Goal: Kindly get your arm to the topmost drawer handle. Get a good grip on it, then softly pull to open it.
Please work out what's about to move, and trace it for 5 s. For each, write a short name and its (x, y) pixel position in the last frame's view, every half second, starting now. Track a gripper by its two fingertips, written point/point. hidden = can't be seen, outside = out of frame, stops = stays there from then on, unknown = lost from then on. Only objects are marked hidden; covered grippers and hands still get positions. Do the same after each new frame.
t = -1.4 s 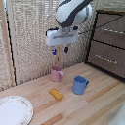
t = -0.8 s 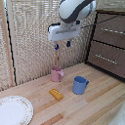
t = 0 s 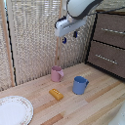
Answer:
brown fabric drawer: (113, 31) (113, 31) (113, 31) (113, 31) (113, 31) (113, 31) (113, 31) (113, 31) (113, 31) (112, 31) (109, 33)
gripper: (74, 37)/(65, 42) (80, 36)/(71, 43) (85, 36)/(77, 44) (90, 34)/(83, 43) (95, 32)/(89, 43) (101, 30)/(95, 41) (111, 28)/(105, 39) (115, 27)/(110, 38) (117, 28)/(111, 39) (114, 30)/(111, 35) (107, 33)/(107, 34)

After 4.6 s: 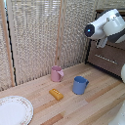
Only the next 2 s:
brown fabric drawer: (112, 31) (108, 33) (105, 36) stops
gripper: (113, 30)/(111, 35) (106, 33)/(105, 35) (100, 36)/(99, 37) (101, 33)/(99, 37) (104, 23)/(101, 35)

